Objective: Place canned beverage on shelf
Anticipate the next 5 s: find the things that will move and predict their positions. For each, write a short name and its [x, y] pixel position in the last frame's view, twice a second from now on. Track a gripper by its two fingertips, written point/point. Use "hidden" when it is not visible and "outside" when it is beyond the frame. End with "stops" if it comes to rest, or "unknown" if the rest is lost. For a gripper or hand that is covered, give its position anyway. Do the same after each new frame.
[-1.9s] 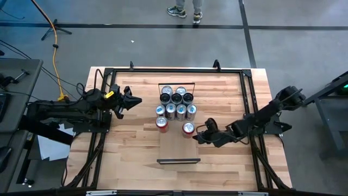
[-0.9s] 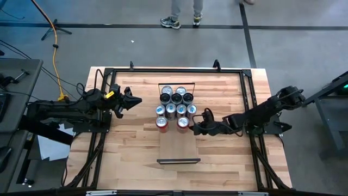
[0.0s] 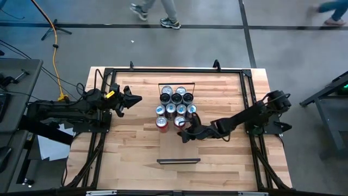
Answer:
robot's left gripper: [142, 98]/[142, 98] [142, 99]/[142, 99] [142, 99]/[142, 99] [142, 99]/[142, 99] [142, 99]/[142, 99] [142, 99]/[142, 99] [142, 99]/[142, 99] [142, 99]/[142, 99] [140, 100]/[140, 100] [144, 120]/[144, 120] [149, 123]/[149, 123]
robot's right gripper: [178, 133]/[178, 133] [188, 128]/[188, 128] [187, 123]/[187, 123] [187, 122]/[187, 122] [186, 123]/[186, 123] [184, 123]/[184, 123] [182, 125]/[182, 125] [180, 126]/[180, 126] [190, 119]/[190, 119] [201, 112]/[201, 112] [202, 111]/[202, 111]

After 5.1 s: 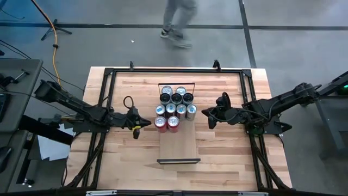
robot's left gripper: [150, 123]/[150, 123] [153, 125]/[153, 125] [155, 126]/[155, 126] [157, 124]/[157, 124] [159, 125]/[159, 125] [150, 116]/[150, 116] [131, 89]/[131, 89] [135, 102]/[135, 102] [133, 95]/[133, 95] stops
robot's right gripper: [202, 111]/[202, 111] [202, 111]/[202, 111] [202, 111]/[202, 111] [202, 111]/[202, 111] [202, 111]/[202, 111] [203, 112]/[203, 112] [215, 95]/[215, 95] [219, 92]/[219, 92] stops

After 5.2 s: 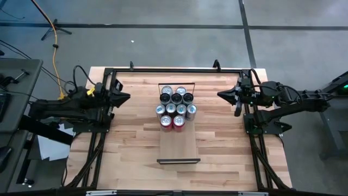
robot's left gripper: [131, 95]/[131, 95] [125, 97]/[125, 97] [127, 100]/[127, 100] [135, 107]/[135, 107] [138, 111]/[138, 111] stops
robot's right gripper: [217, 93]/[217, 93] [217, 94]/[217, 94] [217, 94]/[217, 94] [217, 95]/[217, 95] [217, 97]/[217, 97] [217, 97]/[217, 97] [217, 99]/[217, 99] [218, 100]/[218, 100] [228, 98]/[228, 98] [225, 101]/[225, 101] [223, 106]/[223, 106]

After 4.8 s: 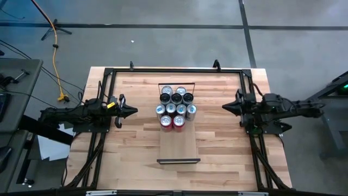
robot's right gripper: [222, 106]/[222, 106] [222, 107]/[222, 107] [219, 111]/[219, 111] [218, 113]/[218, 113] stops

